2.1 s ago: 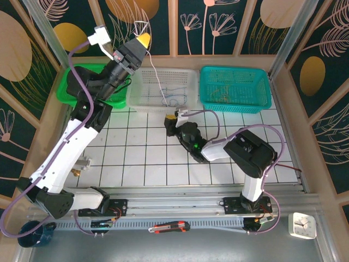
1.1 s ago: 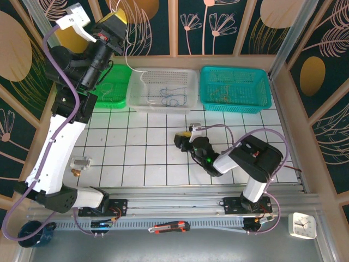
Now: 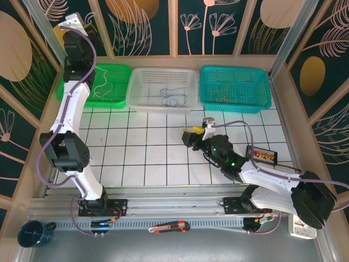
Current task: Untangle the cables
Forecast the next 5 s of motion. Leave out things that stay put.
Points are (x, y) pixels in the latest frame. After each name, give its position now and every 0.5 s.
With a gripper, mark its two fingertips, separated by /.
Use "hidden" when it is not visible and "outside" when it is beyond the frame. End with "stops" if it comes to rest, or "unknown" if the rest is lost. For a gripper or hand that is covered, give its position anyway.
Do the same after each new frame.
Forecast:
long white cable: (99, 72) (100, 83) (101, 91) stops
short white cable: (179, 135) (179, 135) (179, 135) (179, 135) (179, 135) (180, 132) (178, 124) (178, 123) (177, 123) (175, 119) (170, 116)
robot's left gripper: (87, 26)/(87, 26) (81, 72)/(91, 66) (81, 62)/(95, 51) (121, 92)/(133, 85) (131, 109)/(142, 102) (132, 111)/(143, 105) (150, 115)/(158, 112) (165, 121)/(171, 120) (170, 118)/(173, 118) (170, 103)/(170, 103) (171, 92)/(171, 92)
robot's right gripper: (184, 130)/(193, 128) (188, 133)/(198, 131) (189, 132)/(199, 131) (187, 131)/(195, 131) (183, 128)/(189, 128) (185, 122)/(186, 122) (187, 115)/(187, 115) (186, 114)/(186, 114) (184, 116)/(184, 116) (184, 124)/(189, 125) (188, 121)/(195, 119)

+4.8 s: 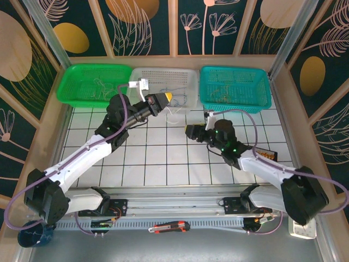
short white cable: (172, 114) (166, 120) (170, 114) (170, 100) (153, 84) (130, 73) (104, 77) (109, 85) (111, 86) stops
robot's left gripper: (170, 94)/(170, 94) (173, 93)/(173, 93) (174, 91)/(174, 91) (174, 77)/(174, 77) (153, 47)/(153, 47) (116, 36)/(116, 36) (98, 43)/(98, 43) (93, 62)/(105, 54) (87, 59)/(104, 50) (90, 109)/(108, 104) (89, 127)/(108, 121)
robot's right gripper: (186, 126)/(193, 126) (182, 120)/(190, 114) (169, 111)/(177, 104) (168, 111)/(171, 110) (175, 127)/(179, 126) (180, 127)/(188, 124) (188, 131)/(197, 128) (198, 130)/(208, 128) (204, 128)/(221, 128) (230, 119)/(249, 126) (236, 120)/(255, 126)

